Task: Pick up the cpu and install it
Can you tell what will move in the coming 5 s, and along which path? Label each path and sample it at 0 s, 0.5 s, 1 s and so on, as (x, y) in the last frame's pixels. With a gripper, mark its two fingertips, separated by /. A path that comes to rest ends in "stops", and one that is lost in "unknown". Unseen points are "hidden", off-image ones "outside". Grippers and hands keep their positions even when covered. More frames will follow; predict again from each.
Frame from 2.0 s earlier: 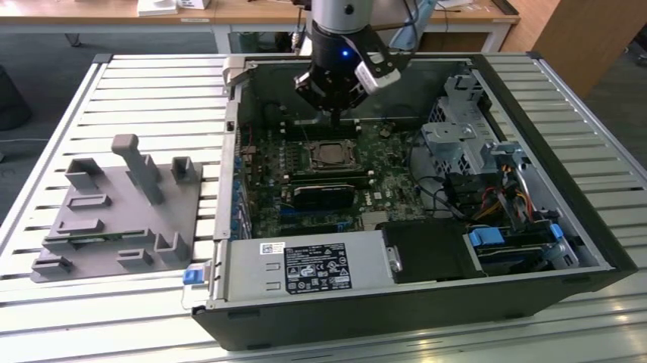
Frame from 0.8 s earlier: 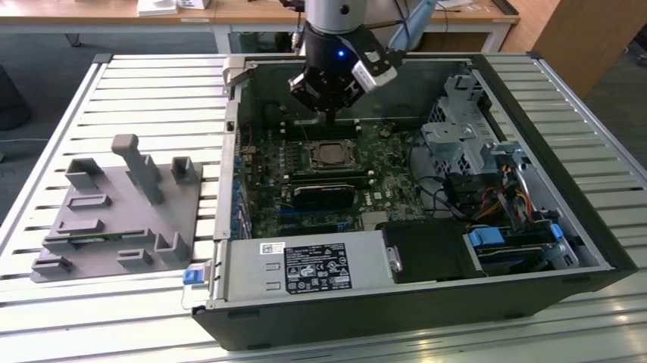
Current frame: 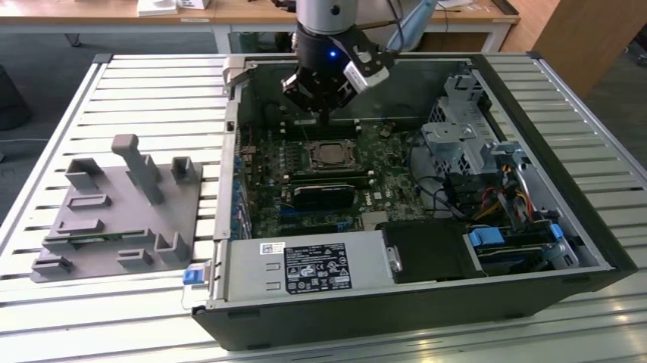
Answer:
gripper: (321, 134)/(321, 134) (316, 135)/(316, 135) (307, 136)/(307, 136) (304, 135)/(303, 135) (299, 136)/(299, 136) (296, 135)/(295, 135) (293, 132)/(293, 132) (293, 130)/(293, 130) (293, 130)/(293, 130) (296, 130)/(296, 130) (299, 130)/(299, 130)

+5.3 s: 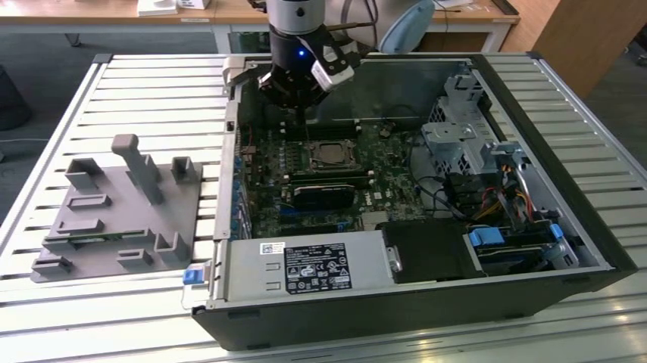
metal CPU socket lever: (307, 132) (308, 132) (309, 131) (310, 131) (312, 131) (316, 132) (319, 133) (322, 133) stops

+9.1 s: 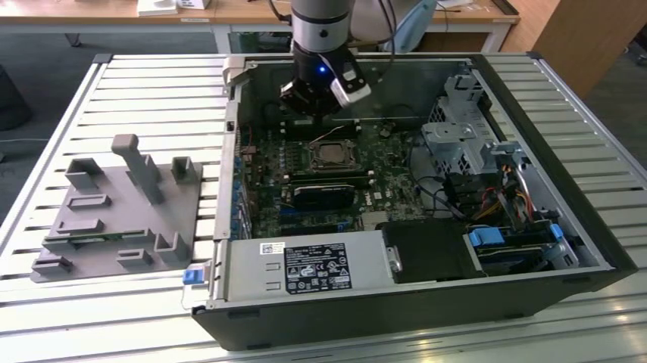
gripper: (317, 135)/(317, 135) (318, 136)/(318, 136) (319, 136)/(319, 136) (320, 136)/(319, 136) (320, 136)/(320, 136) (321, 136)/(320, 136) (322, 137)/(321, 137) (323, 137)/(323, 137) (326, 138)/(326, 138) (329, 138)/(328, 138) (332, 139)/(332, 139)

